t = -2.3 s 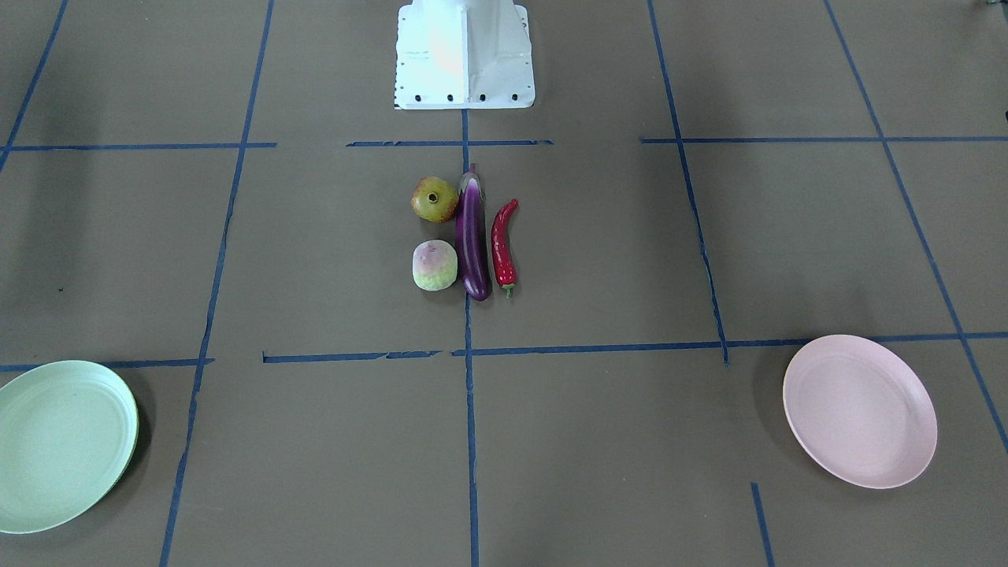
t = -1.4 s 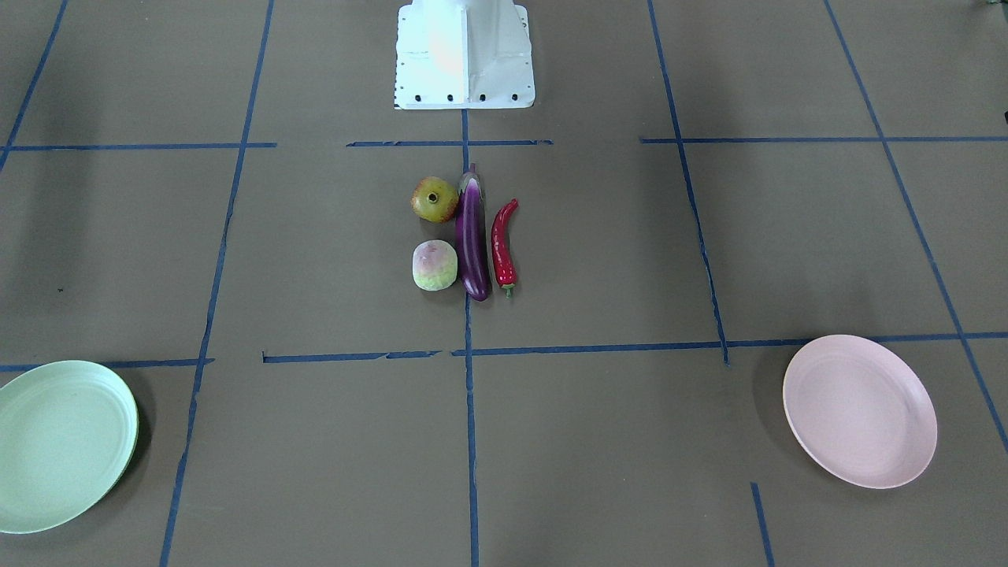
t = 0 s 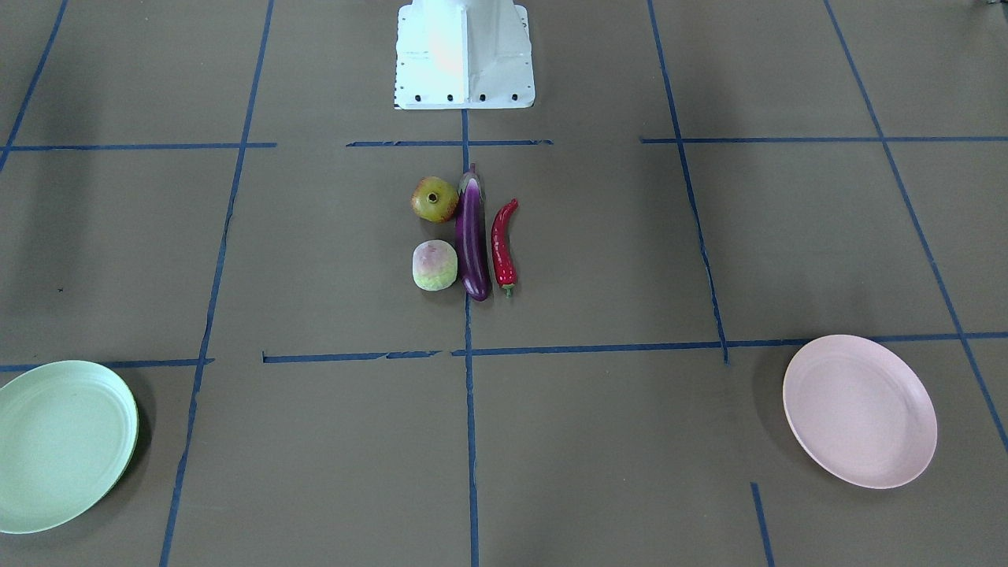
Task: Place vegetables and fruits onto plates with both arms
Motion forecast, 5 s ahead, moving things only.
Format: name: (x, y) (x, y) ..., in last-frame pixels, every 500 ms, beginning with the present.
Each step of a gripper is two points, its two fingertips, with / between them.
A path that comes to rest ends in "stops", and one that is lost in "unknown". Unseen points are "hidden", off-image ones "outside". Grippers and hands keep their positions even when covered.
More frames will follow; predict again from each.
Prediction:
yellow-red pomegranate: (435, 200) (435, 200) (435, 200) (435, 200) (435, 200) (435, 200) (434, 200) (432, 199) (431, 199) (399, 177) (298, 198)
robot's right gripper: outside outside (41, 174)/outside (204, 158)/(152, 155) (377, 150)/(326, 138) (454, 182)/(402, 168) (461, 201)/(411, 184) (458, 204)/(410, 188) (457, 204)/(412, 189) (417, 176)/(376, 161) (327, 204)/(279, 189)

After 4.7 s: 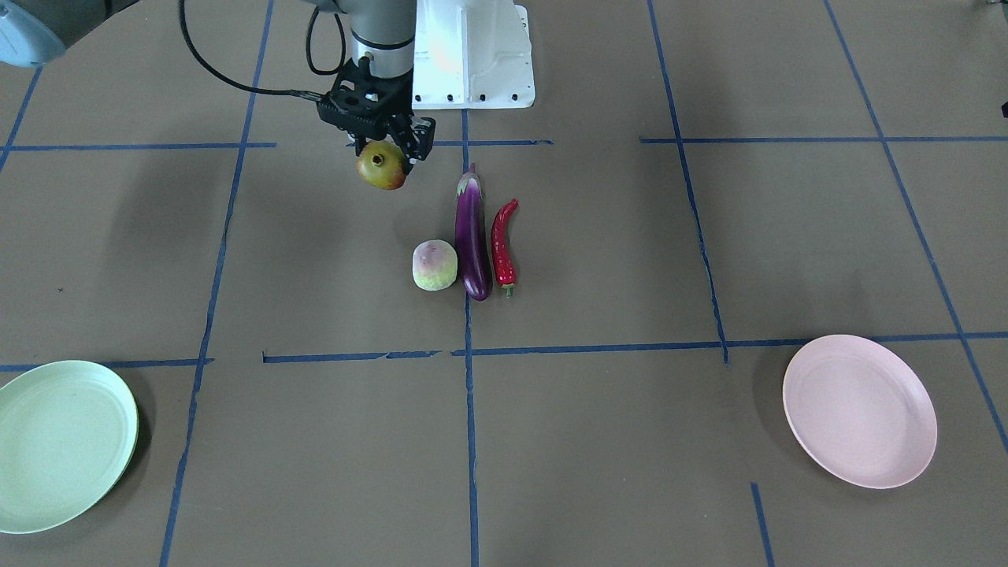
yellow-red pomegranate: (381, 164) (259, 233) (157, 321) (47, 416) (36, 427) (33, 425) (40, 410) (42, 409) (17, 418) (3, 424) (3, 424)
robot's left gripper: outside outside/(1006, 112) outside/(1006, 113) outside/(1004, 113) outside/(986, 128) (957, 182)/(900, 174) (778, 207)/(722, 198) (589, 179)/(536, 168) (518, 190)/(467, 183) (502, 194)/(452, 188) (492, 198)/(446, 194)
robot's right gripper: (384, 173)/(341, 157) (278, 238)/(224, 223) (183, 341)/(124, 331) (82, 414)/(20, 409) (67, 429)/(9, 424) (65, 429)/outside (70, 402)/(4, 403) (92, 355)/(31, 357) (162, 285)/(101, 292) (228, 259)/(169, 267) (287, 251)/(229, 257)

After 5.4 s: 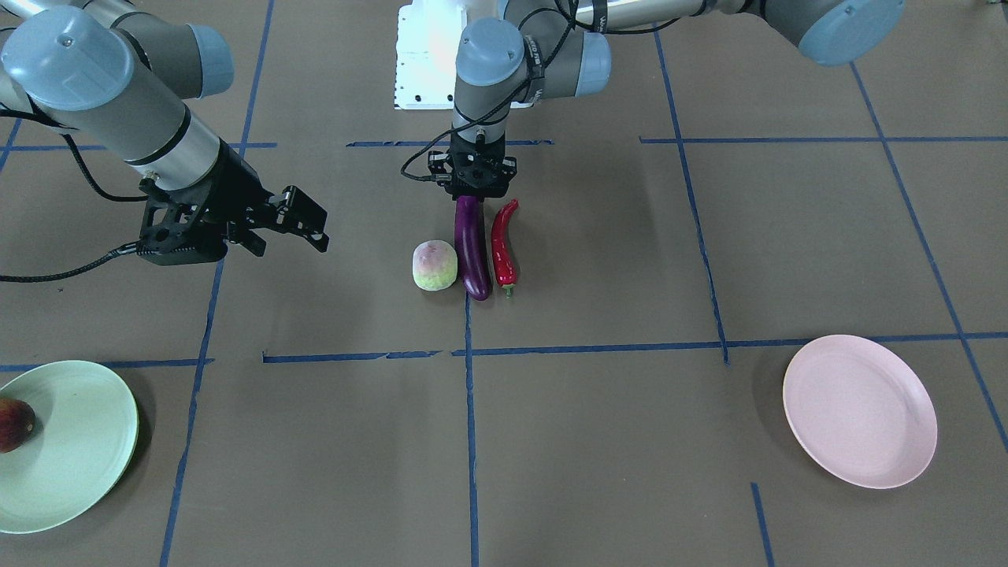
pale green-pink peach: (435, 265) (435, 265) (435, 265) (435, 265) (435, 265) (435, 265) (435, 265) (419, 272) (382, 288) (345, 305) (262, 345)
purple eggplant: (471, 235) (584, 289) (697, 344) (803, 395) (869, 425) (906, 443) (903, 444) stops
robot's left gripper: (481, 198)/(453, 197) (496, 205)/(481, 204) (616, 254)/(600, 257) (772, 344)/(756, 350) (858, 382)/(842, 387) (891, 385)/(861, 393) (911, 379)/(851, 395) (910, 376)/(851, 392) (890, 370)/(833, 387) (755, 327)/(705, 345) (615, 268)/(564, 276)
robot's right gripper: (323, 247)/(265, 252) (334, 247)/(277, 250) (376, 239)/(321, 238) (398, 234)/(344, 229) (410, 232)/(356, 225) (433, 248)/(379, 238) (452, 263)/(399, 250) (458, 275)/(406, 262) (464, 280)/(417, 269) (399, 303)/(355, 293) (225, 380)/(170, 374)

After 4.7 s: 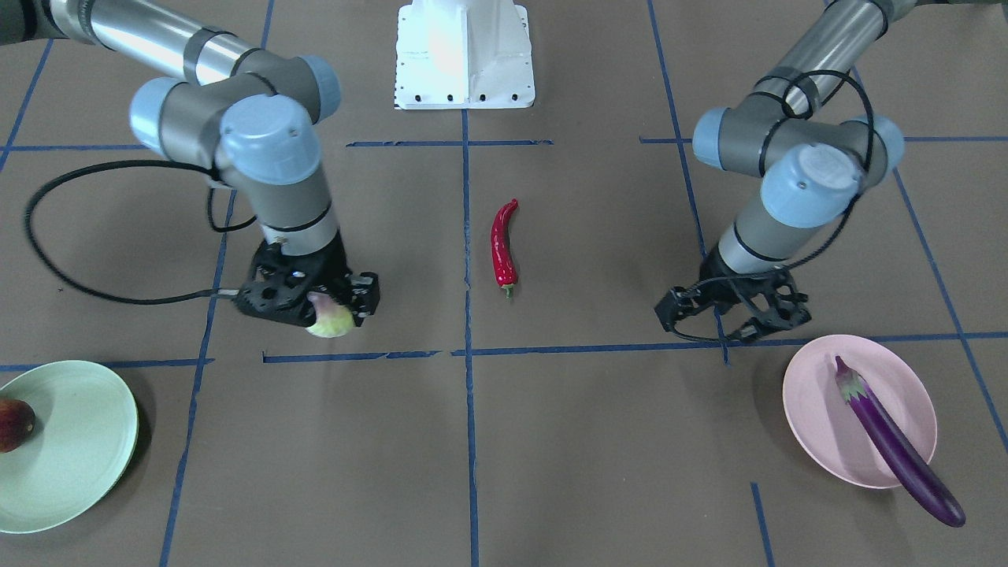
pale green-pink peach: (329, 312) (211, 370) (94, 429) (61, 447) (61, 451) stops
red chili pepper: (502, 247) (502, 247) (502, 247) (502, 247) (502, 247) (519, 255) (642, 312) (765, 369) (824, 400) (835, 410) (839, 414)
robot's left gripper: (692, 300)/(642, 314) (566, 250)/(515, 257) (516, 228)/(464, 234) (511, 241)/(460, 248) (515, 253)/(470, 258) (516, 273)/(498, 275) (634, 331)/(618, 335) (792, 388)/(778, 397) (849, 417)/(836, 427) (862, 417)/(828, 437) (901, 356)/(843, 364)
robot's right gripper: (333, 333)/(284, 324) (159, 415)/(101, 409) (99, 453)/(42, 447) (94, 451)/(36, 446) (109, 447)/(36, 445) (128, 437)/(57, 436) (135, 403)/(67, 405) (136, 369)/(70, 372) (148, 360)/(84, 362) (143, 340)/(78, 343) (55, 280)/outside

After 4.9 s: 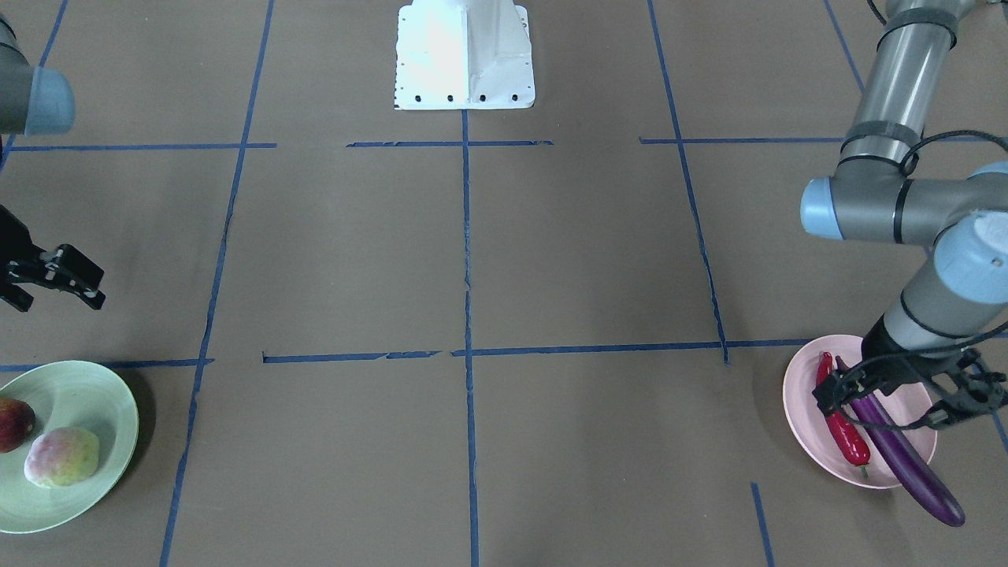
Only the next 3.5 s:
robot's left gripper: (886, 380)/(830, 396) (973, 301)/(911, 297) outside/(994, 212) outside/(1003, 156) outside/(1001, 137) outside/(999, 133) stops
robot's right gripper: (88, 298)/(22, 300) outside outside outside outside stops

